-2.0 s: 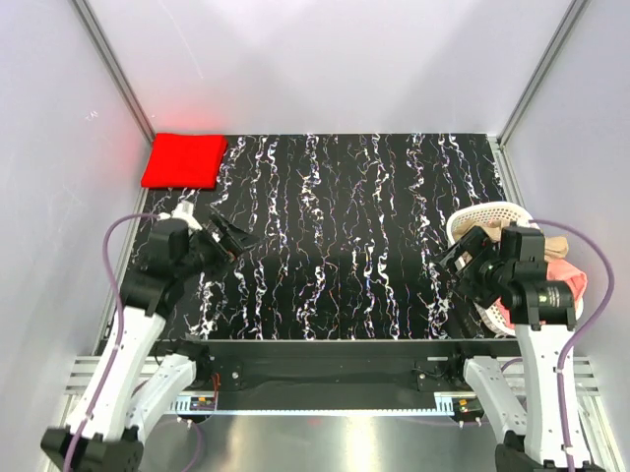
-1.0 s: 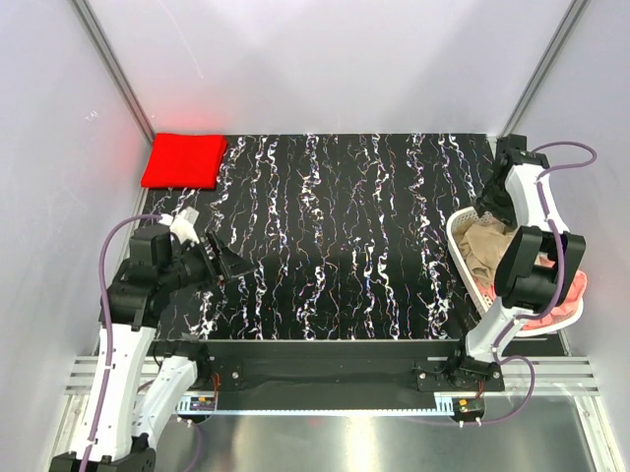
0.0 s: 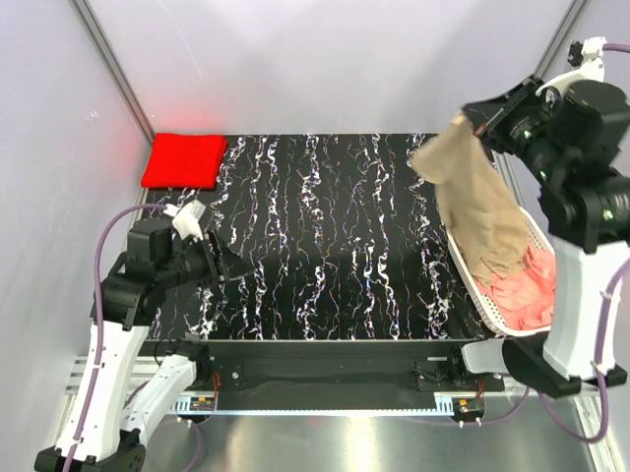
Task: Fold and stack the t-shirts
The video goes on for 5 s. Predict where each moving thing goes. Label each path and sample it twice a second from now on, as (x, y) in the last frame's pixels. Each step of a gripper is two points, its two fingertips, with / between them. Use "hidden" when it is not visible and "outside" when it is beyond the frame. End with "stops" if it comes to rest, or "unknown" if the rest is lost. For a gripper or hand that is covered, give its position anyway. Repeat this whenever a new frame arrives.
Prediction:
tan t-shirt: (475, 202) (418, 210) (388, 128) (328, 279) (327, 280) (326, 279) (326, 278) (304, 246) (302, 251) (303, 261) (315, 280)
robot's left gripper: (242, 269)/(254, 266) (230, 258)/(247, 253) (221, 261)/(243, 253) (225, 267)/(248, 257) (257, 278)/(280, 268) (270, 312)/(298, 305) (288, 310)/(288, 310) (194, 180)/(194, 180) (183, 205)/(183, 205) (213, 311)/(225, 303) (213, 287)/(233, 272)
robot's right gripper: (467, 106)/(467, 106) (392, 118)/(392, 118) outside (376, 227)/(393, 240) (356, 251)/(379, 256) (335, 255)/(356, 255) (342, 259)/(342, 259) (329, 134)/(329, 134) (386, 141)/(386, 141) (415, 285)/(415, 285) (391, 241)/(406, 248)

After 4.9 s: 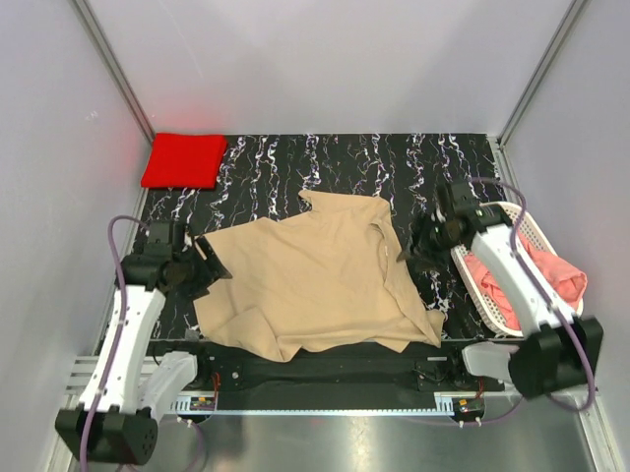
tan t-shirt: (315, 280) (315, 280) (307, 257) (298, 233) (298, 233) (298, 233) (294, 231) stops
robot's left gripper: (209, 290)/(230, 275) (223, 295)/(239, 284) (223, 263)/(240, 255) (212, 206)/(232, 195) (241, 271)/(264, 264) (244, 270)/(267, 262) (237, 270)/(260, 262) (238, 274)/(261, 267) (241, 275)/(264, 268) (243, 276)/(266, 269) (235, 258)/(249, 255)
robot's right gripper: (398, 260)/(415, 268) (359, 239)/(375, 241) (350, 218)/(365, 221) (355, 173)/(374, 180) (392, 262)/(412, 267) (393, 287)/(400, 288) (349, 196)/(363, 207) (379, 238)/(392, 242) (380, 238)/(393, 241) (384, 240)/(384, 240) (389, 230)/(389, 230)

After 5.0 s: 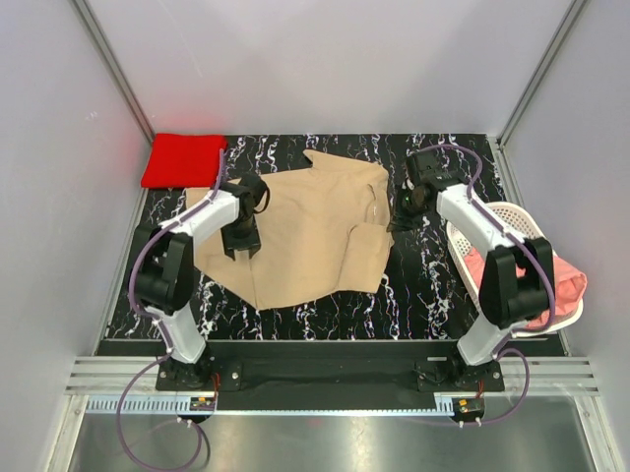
tan t-shirt: (293, 231) (293, 231) (293, 231) (293, 231) (293, 231) (293, 231) (296, 208) (305, 151) (356, 211) (341, 313) (330, 297)
robot's left gripper: (235, 258)/(249, 255) (232, 253)/(242, 251) (236, 250)/(247, 247) (240, 251)/(245, 250) (239, 249)/(244, 248) (243, 249)/(243, 249) (218, 194)/(218, 194) (125, 122)/(125, 122) (35, 164)/(35, 164) (98, 189)/(98, 189) (179, 201)/(179, 201)
robot's right gripper: (389, 230)/(389, 230) (394, 241)/(394, 241) (393, 241)/(393, 241) (392, 242)/(392, 242) (392, 242)/(392, 242) (392, 243)/(392, 243) (400, 155)/(400, 155) (519, 54)/(519, 54) outside (550, 122)/(550, 122) (413, 144)/(413, 144)

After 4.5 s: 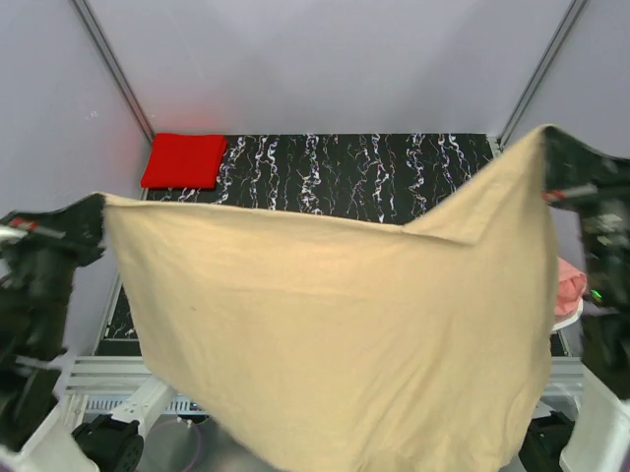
tan t-shirt: (340, 320) (329, 295) (319, 271) (327, 206) (367, 166) (328, 223) (302, 232) (301, 178) (327, 214) (316, 288) (313, 266)
robot's left gripper: (98, 189)/(98, 189) (179, 201)/(179, 201) (184, 200)/(184, 200) (183, 157)/(183, 157) (116, 150)/(116, 150) (70, 186)/(70, 186) (145, 173)/(145, 173) (120, 139)/(120, 139) (12, 180)/(12, 180) (104, 174)/(104, 174) (177, 192)/(177, 192)
robot's right gripper: (550, 122)/(550, 122) (413, 144)/(413, 144) (386, 133)/(386, 133) (413, 93)/(413, 93) (589, 77)/(589, 77) (559, 106)/(559, 106) (436, 100)/(436, 100) (457, 64)/(457, 64) (626, 120)/(626, 120) (498, 113)/(498, 113) (411, 135)/(411, 135)

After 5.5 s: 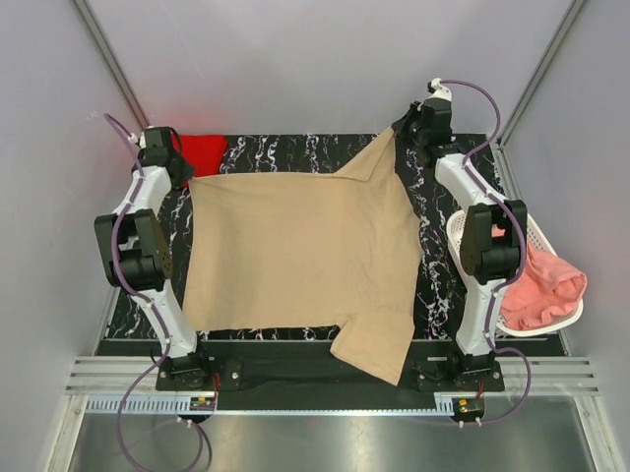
tan t-shirt: (310, 254) (310, 259) (310, 270) (310, 275) (310, 276) (310, 276) (310, 276) (310, 276) (311, 276) (313, 272) (316, 267)
robot's left gripper: (189, 177)/(189, 177) (192, 193)/(192, 193) (192, 215)/(192, 215) (191, 235)/(191, 235) (191, 243)/(191, 243) (182, 247)/(193, 240) (197, 219)/(202, 215) (207, 227)/(211, 224) (208, 231)/(211, 228) (207, 231)/(210, 228) (199, 226)/(210, 218)
robot's right gripper: (395, 126)/(395, 126) (397, 146)/(397, 146) (412, 176)/(412, 176) (414, 210)/(414, 210) (414, 230)/(414, 230) (411, 242)/(428, 250) (401, 198)/(414, 204) (402, 201)/(409, 205) (415, 208)/(415, 208) (411, 200)/(411, 200) (407, 178)/(423, 185)

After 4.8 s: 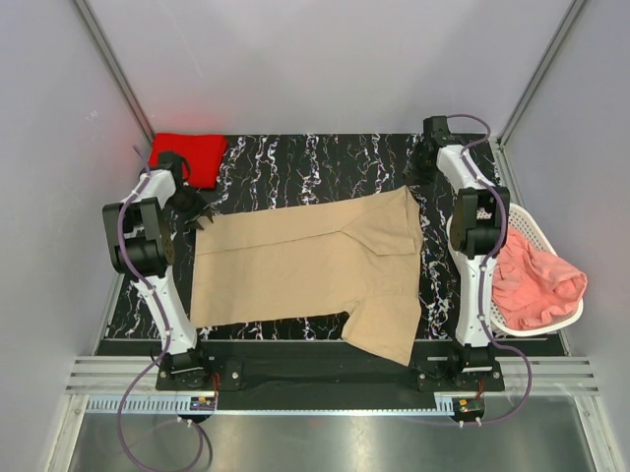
robot's left gripper: (203, 227)/(211, 221) (212, 236)/(223, 227) (218, 252)/(229, 245) stops
robot's right gripper: (405, 179)/(414, 183) (379, 204)/(392, 206) (370, 251)/(385, 250) (379, 237)/(379, 237) (384, 198)/(393, 198) (370, 218)/(380, 218) (367, 222)/(377, 225) (369, 231)/(377, 233) (370, 230)/(370, 230) (363, 247)/(363, 247) (373, 225)/(386, 232)

